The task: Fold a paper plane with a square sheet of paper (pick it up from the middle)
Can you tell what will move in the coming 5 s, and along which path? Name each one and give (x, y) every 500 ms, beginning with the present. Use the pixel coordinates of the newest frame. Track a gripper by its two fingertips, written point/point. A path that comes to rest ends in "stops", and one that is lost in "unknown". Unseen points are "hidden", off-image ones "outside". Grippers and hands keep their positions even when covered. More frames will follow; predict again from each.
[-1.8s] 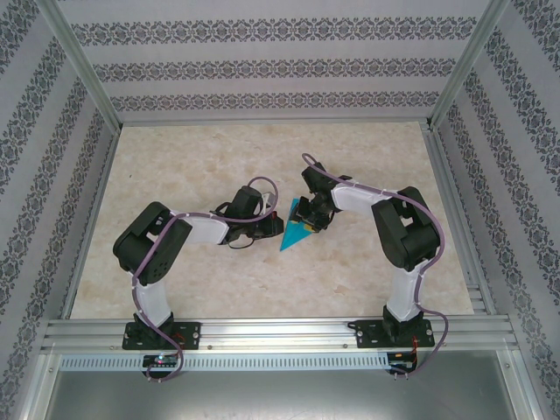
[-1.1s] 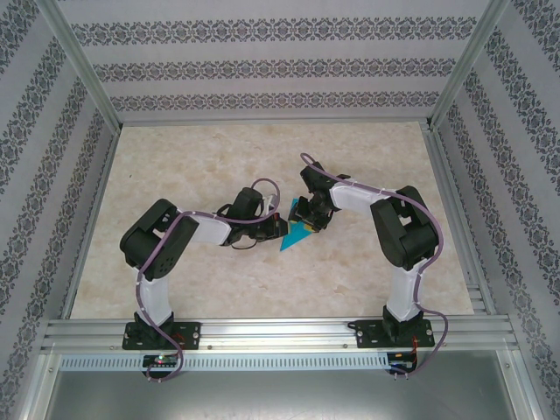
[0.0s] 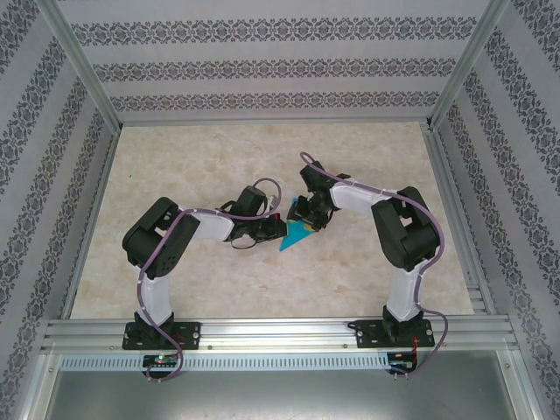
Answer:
robot's right gripper: (291, 222)/(304, 228) (293, 211)/(296, 213) (288, 222)/(288, 222) (295, 223)/(295, 224) (296, 224)/(296, 224) (296, 224)/(296, 224) (299, 216)/(299, 216) (300, 217)/(300, 217) (311, 211)/(311, 212) (297, 213)/(297, 213) (311, 206)/(311, 206)

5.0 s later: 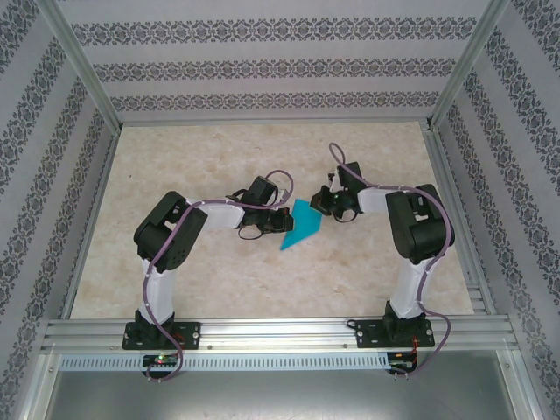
robot's left gripper: (292, 229)/(292, 229) (292, 229)/(292, 229) (292, 229)/(292, 229) (292, 232)/(294, 232) (295, 238)/(297, 237) (292, 242)/(293, 241) (287, 252)/(287, 252) (293, 239)/(293, 239) (295, 235)/(295, 235) (288, 246)/(288, 246) (284, 247)/(284, 247)
robot's right gripper: (311, 206)/(311, 206) (316, 192)/(317, 193) (298, 221)/(298, 221) stops

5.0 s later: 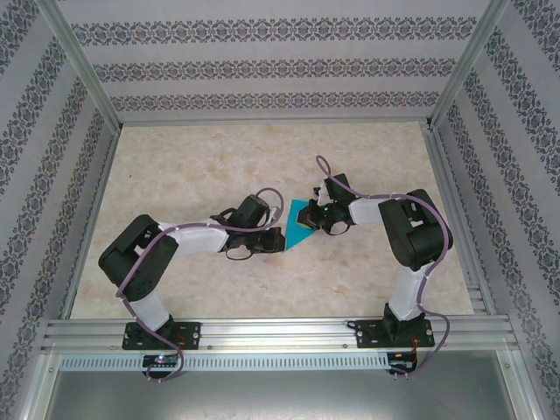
robot's left gripper: (284, 248)/(284, 248) (288, 243)/(288, 243) (288, 243)/(288, 243) (288, 244)/(288, 243) (288, 244)/(288, 244) (288, 245)/(288, 245) (286, 233)/(295, 231) (281, 227)/(291, 224) (282, 224)/(290, 222) (282, 227)/(287, 225) (282, 226)/(285, 225)
robot's right gripper: (297, 223)/(297, 223) (296, 223)/(296, 223) (293, 224)/(293, 224) (291, 231)/(291, 231) (298, 218)/(298, 218) (311, 195)/(311, 195) (309, 191)/(318, 197) (301, 215)/(308, 220) (296, 214)/(304, 220) (296, 215)/(304, 220) (293, 215)/(295, 217)

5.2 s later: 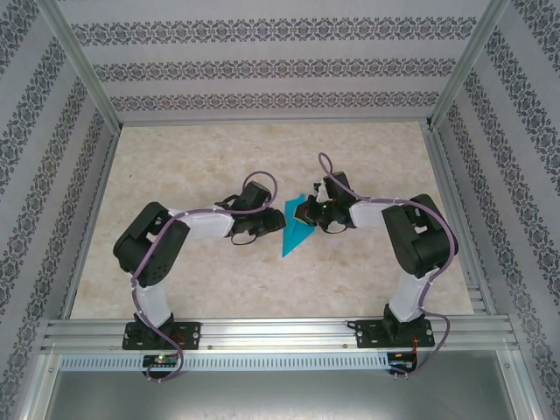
turquoise folded paper: (297, 222) (287, 197) (285, 195) (282, 193) hidden (242, 214) (242, 214) (242, 214) (257, 220) (272, 227) (273, 225)
robot's left gripper: (274, 227)/(282, 224) (271, 216)/(285, 206) (278, 200)/(283, 197) (278, 200)/(279, 200) (242, 195)/(244, 195) (242, 206)/(252, 210) (230, 202)/(256, 199) (189, 226)/(217, 214) (181, 227)/(208, 213) (189, 226)/(214, 211) (205, 225)/(227, 211)
robot's right gripper: (293, 216)/(294, 216) (286, 190)/(286, 190) (284, 185)/(284, 185) (289, 182)/(295, 192) (313, 201)/(330, 213) (322, 203)/(339, 216) (308, 207)/(324, 214) (240, 216)/(245, 217) (245, 227)/(251, 227) (277, 240)/(283, 238) (272, 230)/(279, 229)

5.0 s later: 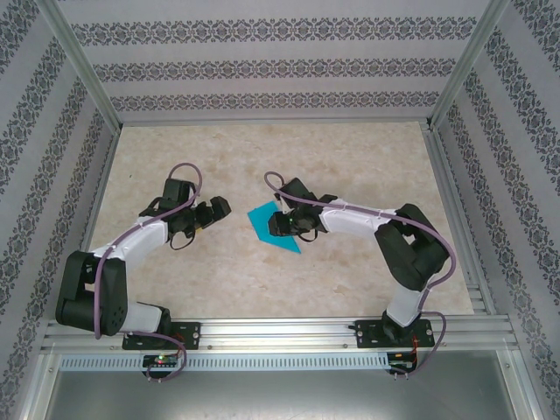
robot's left gripper: (204, 225)/(227, 211) (226, 228)/(245, 213) (251, 241)/(266, 229) (259, 237)/(271, 226) (256, 234)/(269, 223) (256, 236)/(270, 224) (255, 236)/(269, 225) (260, 235)/(270, 227) (266, 230)/(267, 229) stops
robot's right gripper: (272, 230)/(279, 229) (277, 230)/(284, 231) (279, 227)/(284, 230) (279, 227)/(284, 230) (279, 227)/(284, 230) (279, 227)/(284, 230) (280, 227)/(284, 230) (279, 227)/(284, 230) (277, 224)/(287, 228) (279, 222)/(304, 214) (273, 246)/(290, 228)

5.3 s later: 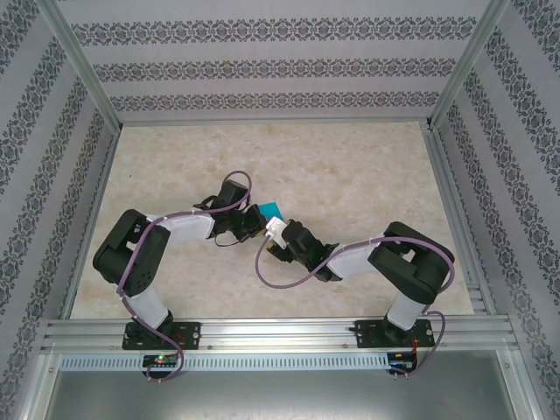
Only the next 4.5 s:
robot's left gripper: (267, 228)/(267, 228) (267, 226)/(268, 225) (267, 226)/(268, 226) (249, 217)/(259, 206) (240, 220)/(252, 207) (250, 223)/(261, 213) (257, 223)/(265, 215) (260, 224)/(267, 218) (262, 225)/(268, 220) (266, 222)/(271, 218)
robot's right gripper: (272, 242)/(284, 228) (274, 237)/(279, 230) (273, 234)/(277, 228) (276, 229)/(277, 229) (274, 225)/(274, 225) (273, 225)/(274, 225) (271, 230)/(271, 230) (272, 227)/(272, 227) stops

